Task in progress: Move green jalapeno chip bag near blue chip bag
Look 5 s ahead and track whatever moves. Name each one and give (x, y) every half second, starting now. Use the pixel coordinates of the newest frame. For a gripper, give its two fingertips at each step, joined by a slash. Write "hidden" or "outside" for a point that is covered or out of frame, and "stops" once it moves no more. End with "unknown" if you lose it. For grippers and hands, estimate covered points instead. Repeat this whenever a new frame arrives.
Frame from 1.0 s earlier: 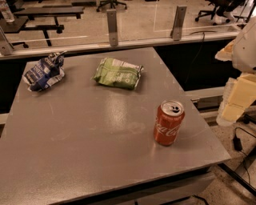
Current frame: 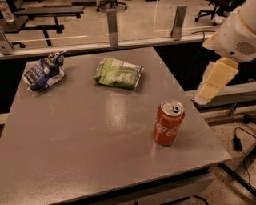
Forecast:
green jalapeno chip bag: (118, 74) (118, 74) (118, 74) (118, 74) (118, 74) (118, 74) (118, 74) (115, 73) (108, 70) (96, 64) (89, 64)
robot gripper: (200, 102)/(204, 46) (182, 93)/(190, 44) (164, 84)/(176, 42) (149, 79)/(163, 43) (139, 81)/(152, 48) (129, 84)/(141, 53) (125, 85)/(133, 62) (121, 83)/(126, 69) (114, 76)/(118, 70) (103, 68)/(106, 64) (95, 68)/(99, 63)

